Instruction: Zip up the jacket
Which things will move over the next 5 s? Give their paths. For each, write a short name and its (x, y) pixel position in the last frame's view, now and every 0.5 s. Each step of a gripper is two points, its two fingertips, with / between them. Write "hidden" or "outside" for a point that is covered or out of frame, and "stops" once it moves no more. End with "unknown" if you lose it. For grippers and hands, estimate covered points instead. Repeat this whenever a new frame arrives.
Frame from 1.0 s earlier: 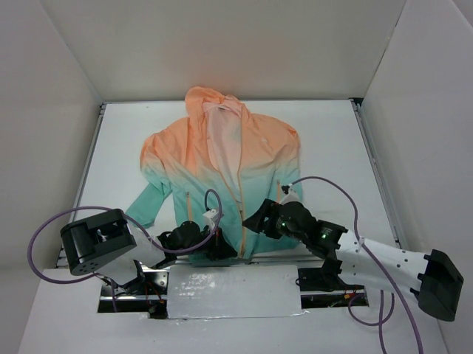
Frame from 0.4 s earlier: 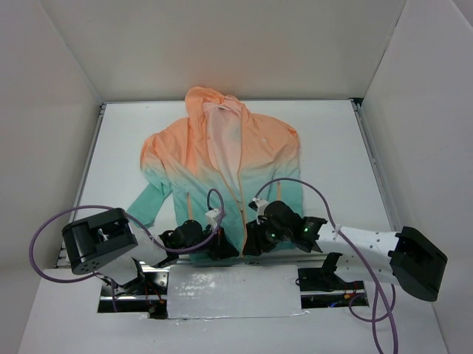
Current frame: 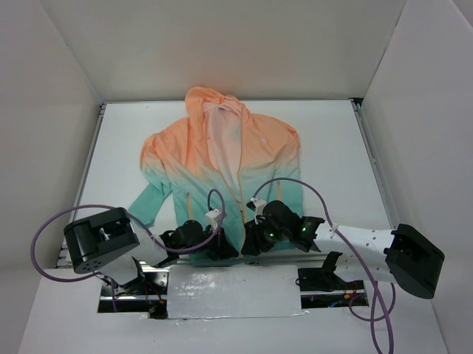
robot's left gripper: (238, 252)/(238, 252) (238, 252)/(238, 252) (238, 252)/(238, 252) (238, 252)/(238, 252) (241, 247)/(241, 247) (242, 253)/(242, 253) (244, 252)/(244, 252) (245, 253)/(245, 253) (245, 252)/(245, 252) (238, 254)/(238, 254) (216, 261)/(216, 261)
robot's right gripper: (242, 252)/(248, 248) (242, 252)/(245, 251) (242, 252)/(242, 252) (243, 249)/(243, 249) (247, 240)/(247, 240) (247, 250)/(247, 250) (251, 245)/(251, 245) (256, 233)/(256, 233) (240, 184)/(240, 184) (235, 137)/(235, 137) (253, 108)/(253, 108)

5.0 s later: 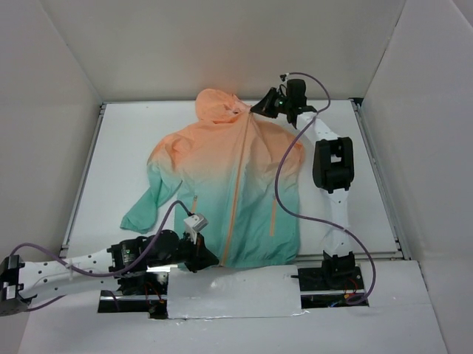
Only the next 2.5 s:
robot's left gripper: (218, 261)/(218, 261) (207, 258)/(207, 258) (208, 253)/(208, 253) (181, 229)/(207, 228) (102, 143)/(129, 125) (49, 195)/(80, 177)
robot's right gripper: (251, 110)/(251, 110) (279, 81)/(279, 81) (280, 79)/(280, 79) (291, 57)/(305, 68) (315, 119)/(339, 120) (356, 198)/(382, 198)

